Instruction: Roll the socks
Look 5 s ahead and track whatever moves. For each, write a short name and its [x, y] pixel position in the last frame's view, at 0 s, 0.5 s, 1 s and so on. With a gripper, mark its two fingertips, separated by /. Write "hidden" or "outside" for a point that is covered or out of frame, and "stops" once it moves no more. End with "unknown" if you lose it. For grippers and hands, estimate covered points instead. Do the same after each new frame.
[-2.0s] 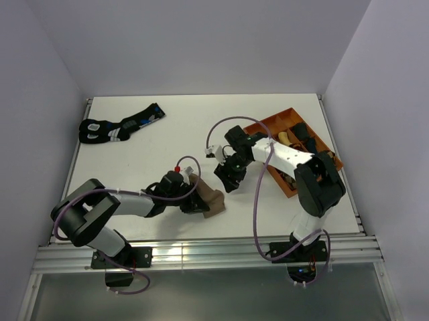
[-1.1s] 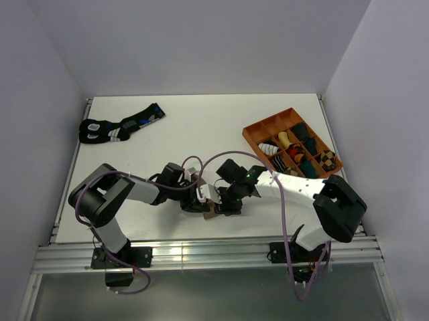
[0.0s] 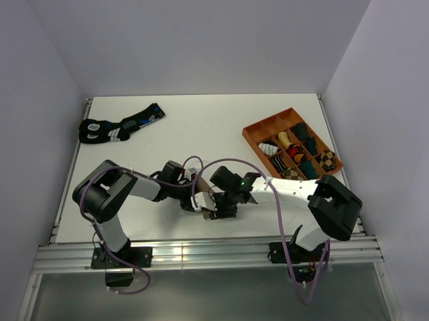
brown sock: [206, 198] [206, 198] [206, 198] [207, 198] [208, 199] [209, 200] [209, 202] [209, 204] [207, 207] [204, 208] [204, 209]
robot's left gripper: [209, 210]/[209, 210] [208, 210]/[209, 210] [204, 206]/[206, 205] [201, 201]/[204, 200] [205, 203]/[210, 205] [211, 206]/[215, 208] [212, 209]/[216, 211] [215, 211]/[215, 211] [212, 215]/[213, 215] [209, 216]/[209, 216] [208, 219]/[209, 218]
robot's right gripper: [221, 218]/[218, 208] [218, 212]/[217, 209] [217, 210]/[217, 208] [218, 212]/[219, 211] [218, 211]/[218, 210] [219, 211]/[220, 210] [219, 211]/[220, 210] [219, 211]/[221, 209] [219, 196]/[221, 191] [228, 199]/[228, 191] [229, 217]/[226, 206]

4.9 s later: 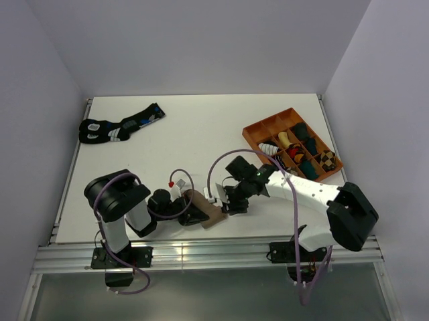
robot's left gripper: [208, 218]/[209, 218] [209, 220]/[209, 220] [209, 221]/[209, 220] [206, 216]/[207, 215] [192, 202]/[194, 200] [191, 202]/[193, 201] [193, 194]/[195, 194] [196, 190]/[197, 189] [197, 188]/[199, 187] [191, 169]/[195, 167] [170, 176]/[174, 174]
robot's right gripper: [230, 214]/[227, 204] [224, 223]/[219, 212] [221, 225]/[217, 216] [218, 221]/[217, 217] [217, 219]/[216, 217] [217, 218]/[216, 216] [218, 222]/[217, 220] [215, 221]/[214, 219] [212, 221]/[211, 219] stops

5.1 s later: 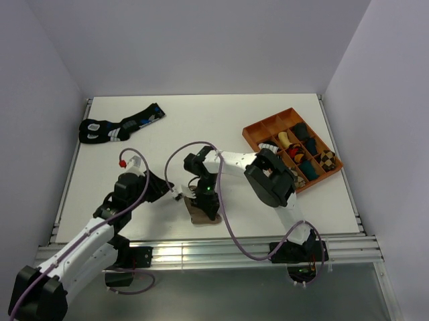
brown sock: [200, 207] [201, 207] [201, 206] [198, 203] [193, 199] [194, 199] [194, 199] [194, 199] [194, 199] [191, 202] [187, 206]
robot's left gripper: [168, 186]/[172, 184] [173, 191]/[176, 189] [177, 198]/[180, 196] [183, 209]/[186, 209] [184, 201]/[190, 201] [185, 200]/[192, 201] [187, 200]/[195, 201] [189, 199]/[197, 201] [193, 201]/[196, 202] [190, 207]/[192, 208] [187, 212]/[189, 212]
robot's right gripper: [212, 219]/[212, 218] [215, 219]/[215, 218] [221, 219]/[221, 218] [211, 212]/[212, 211] [209, 210]/[210, 209] [209, 210]/[210, 209] [209, 210]/[209, 208] [209, 210]/[209, 208] [209, 210]/[209, 208] [207, 210]/[209, 202] [184, 177]/[188, 165]

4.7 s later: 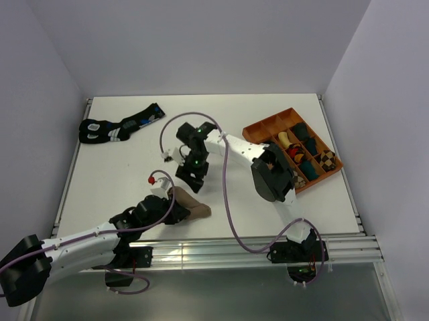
brown sock: [187, 205] [186, 207] [186, 207] [188, 207] [195, 200] [203, 194] [209, 190] [211, 192] [212, 193] stops
robot's left gripper: [187, 211]/[189, 211] [187, 212]/[189, 212] [187, 213]/[188, 212] [187, 213]/[189, 213] [191, 208]/[193, 208] [204, 201]/[206, 201] [207, 203]/[209, 203] stops
robot's right gripper: [196, 192]/[199, 181] [186, 189]/[189, 179] [181, 200]/[183, 189] [180, 196]/[180, 196] [202, 179]/[202, 179] [209, 172]/[209, 172] [204, 171]/[204, 171] [203, 173]/[209, 165] [224, 172]/[227, 163] [231, 197]/[230, 187] [227, 205]/[225, 194]

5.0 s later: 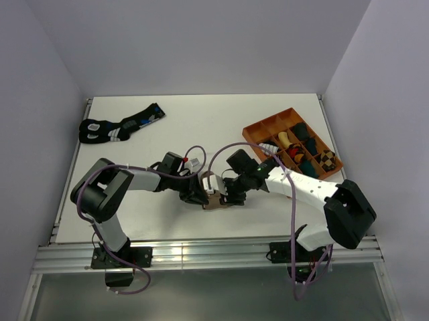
robot's left gripper: [206, 204]/[208, 203] [207, 203]/[208, 203] [208, 203]/[209, 202] [207, 202]/[209, 201] [200, 197]/[203, 194] [184, 190]/[187, 187] [194, 194]/[198, 194] [208, 190]/[213, 193] [211, 195]/[216, 198] [216, 197]/[219, 198] [219, 198]/[219, 198]

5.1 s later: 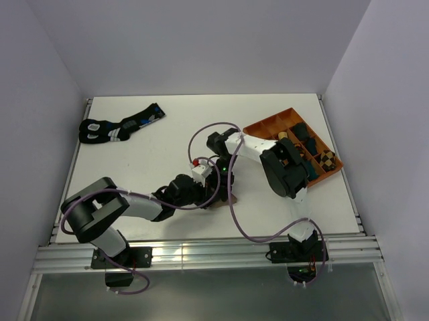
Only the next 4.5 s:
robot's left gripper: [219, 198]/[219, 198] [221, 199]/[221, 199] [218, 200]/[218, 200] [221, 202]/[221, 202] [222, 206]/[222, 206] [222, 206]/[222, 206] [219, 204]/[220, 203] [208, 198]/[210, 197] [204, 200]/[207, 201] [212, 193]/[217, 197]
robot's right gripper: [223, 201]/[224, 196] [225, 197]/[228, 188] [231, 192]/[232, 180] [236, 207]/[235, 193] [233, 215]/[229, 201] [231, 214]/[229, 206] [229, 211]/[228, 208] [229, 208]/[228, 206] [226, 203]/[225, 201] [226, 204]/[226, 203]

